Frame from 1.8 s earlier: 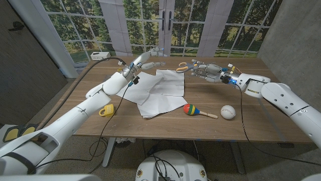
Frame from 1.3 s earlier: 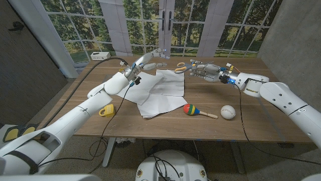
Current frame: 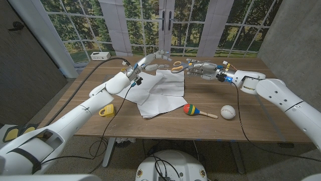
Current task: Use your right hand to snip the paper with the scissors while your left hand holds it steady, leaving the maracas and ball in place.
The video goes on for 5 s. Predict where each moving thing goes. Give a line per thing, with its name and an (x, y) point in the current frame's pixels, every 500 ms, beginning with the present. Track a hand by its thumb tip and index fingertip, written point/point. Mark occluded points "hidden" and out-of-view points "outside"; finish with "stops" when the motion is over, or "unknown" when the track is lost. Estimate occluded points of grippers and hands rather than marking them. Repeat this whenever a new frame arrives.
grey and orange scissors: (184, 66) (183, 66) (182, 65) (182, 64) (181, 64) (180, 64) (179, 64) stops
right robot hand: (189, 66)/(187, 60) (187, 65)/(185, 60) (187, 65)/(183, 59) (188, 63)/(182, 59) (187, 63)/(180, 59) (186, 63)/(179, 58) (185, 63)/(178, 58) (184, 63)/(177, 58) stops

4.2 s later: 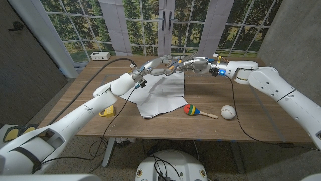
grey and orange scissors: (178, 64) (178, 63) (178, 63) (178, 62) (178, 62) (178, 62) (177, 62) (176, 60) (174, 58) (173, 54) (170, 51)
left robot hand: (170, 72)/(174, 63) (171, 72)/(174, 63) (171, 71)/(174, 63) (172, 71)/(174, 63) (172, 71)/(174, 64) (172, 71)/(174, 64) (172, 71)/(173, 64) (172, 70)/(173, 64) (171, 68)/(173, 64) (169, 66)/(173, 64) (167, 65)/(172, 63)
right robot hand: (183, 63)/(177, 58) (183, 63)/(176, 58) (182, 63)/(175, 58) (182, 63)/(174, 58) (181, 63)/(174, 58) (181, 63)/(174, 58) (182, 62)/(174, 58) (180, 57)/(173, 55) (183, 51)/(174, 55) (188, 45)/(177, 55) (191, 43)/(179, 55)

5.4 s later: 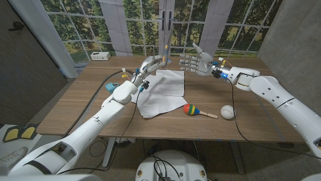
grey and orange scissors: (167, 49) (166, 49) (165, 48) (164, 47) (162, 47) (161, 48) (160, 48) (158, 49) (156, 50) stops

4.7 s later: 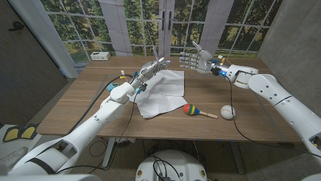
grey and orange scissors: (155, 51) (155, 51) (156, 50) (155, 51) (153, 51) (151, 54) (150, 55) (150, 56) (150, 57) (152, 60) (153, 62)
left robot hand: (164, 58)/(170, 61) (164, 58)/(170, 62) (164, 58)/(171, 62) (164, 59)/(170, 62) (162, 59)/(169, 63) (160, 61)/(167, 65) (160, 62)/(167, 66) (160, 63)/(166, 67) (160, 64)/(167, 69) (161, 66)/(169, 73) (162, 68)/(170, 75)
right robot hand: (193, 41)/(180, 53) (194, 41)/(182, 52) (196, 40)/(184, 51) (197, 42)/(186, 51) (196, 45)/(188, 52) (195, 46)/(187, 53) (193, 44)/(186, 51) (191, 45)/(185, 51) (188, 49)/(183, 52) (183, 54)/(182, 49) (181, 55)/(179, 48)

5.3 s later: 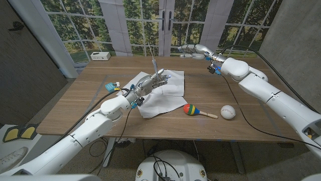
grey and orange scissors: (154, 63) (153, 64) (151, 65) (151, 67) (151, 69) (151, 70) (150, 71) (150, 72) stops
left robot hand: (163, 69)/(170, 76) (162, 70)/(170, 78) (160, 71)/(168, 80) (160, 72)/(168, 82) (160, 73)/(168, 84) (160, 74)/(167, 86) (159, 75)/(166, 88) (159, 76)/(166, 89) stops
right robot hand: (180, 56)/(177, 48) (177, 59)/(174, 49) (176, 60)/(172, 50) (175, 61)/(171, 51) (173, 62)/(170, 51) (173, 62)/(169, 51) (172, 63)/(169, 51) (171, 63)/(167, 51) (170, 63)/(166, 51) (169, 64)/(165, 51) (167, 65)/(163, 52)

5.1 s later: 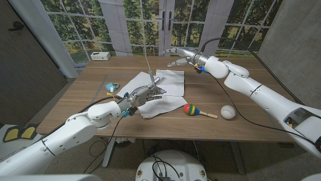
right robot hand: (167, 65)/(162, 52) (166, 67)/(161, 54) (165, 69)/(160, 56) (164, 70)/(158, 58) (163, 72)/(157, 60) (162, 74)/(156, 62) (162, 75)/(155, 64) (161, 77)/(154, 65) (161, 78)/(154, 67) stops

